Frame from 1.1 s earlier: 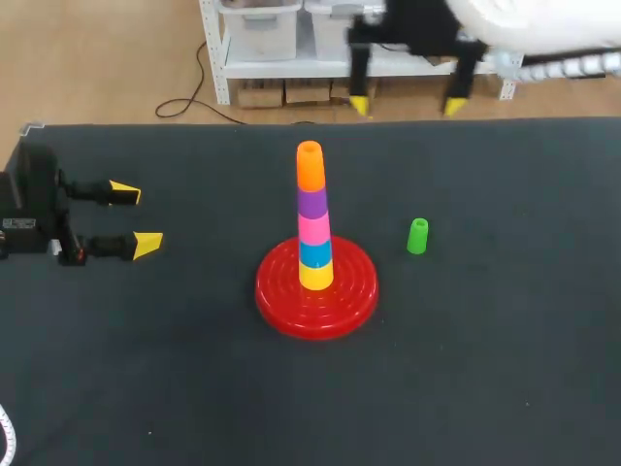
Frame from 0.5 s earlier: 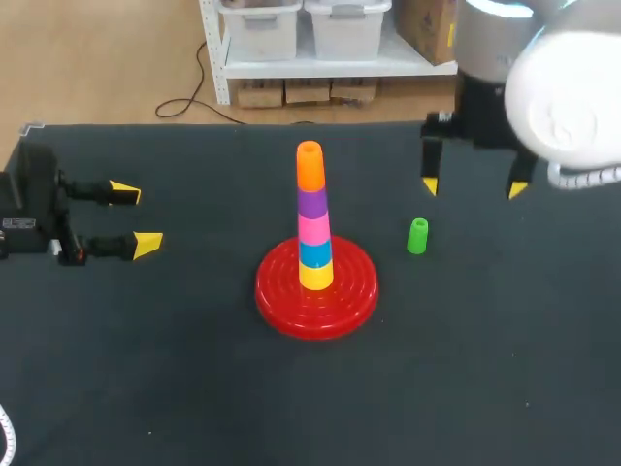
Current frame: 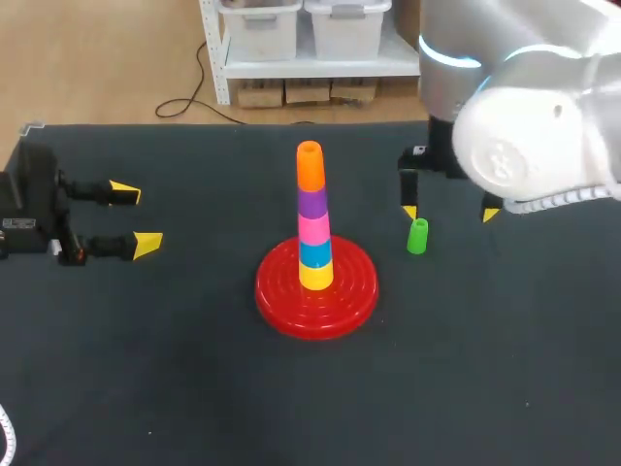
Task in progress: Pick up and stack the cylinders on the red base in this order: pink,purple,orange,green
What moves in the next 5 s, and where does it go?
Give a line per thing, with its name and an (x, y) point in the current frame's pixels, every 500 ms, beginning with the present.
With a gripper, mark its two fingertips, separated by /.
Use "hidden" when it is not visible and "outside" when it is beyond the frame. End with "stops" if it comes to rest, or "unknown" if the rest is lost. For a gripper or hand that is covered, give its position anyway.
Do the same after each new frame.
green cylinder: (417, 237) (417, 237) (417, 237) (417, 237) (417, 237) (417, 237) (413, 195) (395, 126) (350, 94) (320, 116) (315, 126)
robot's right gripper: (420, 216)/(484, 218) (401, 216)/(461, 219) (404, 220)/(447, 222) (404, 221)/(433, 222) (406, 223)/(432, 224) (414, 225)/(428, 226) (410, 184)/(425, 185) (394, 106)/(411, 106) (341, 73)/(360, 71) (312, 103)/(331, 100) (306, 118)/(325, 115)

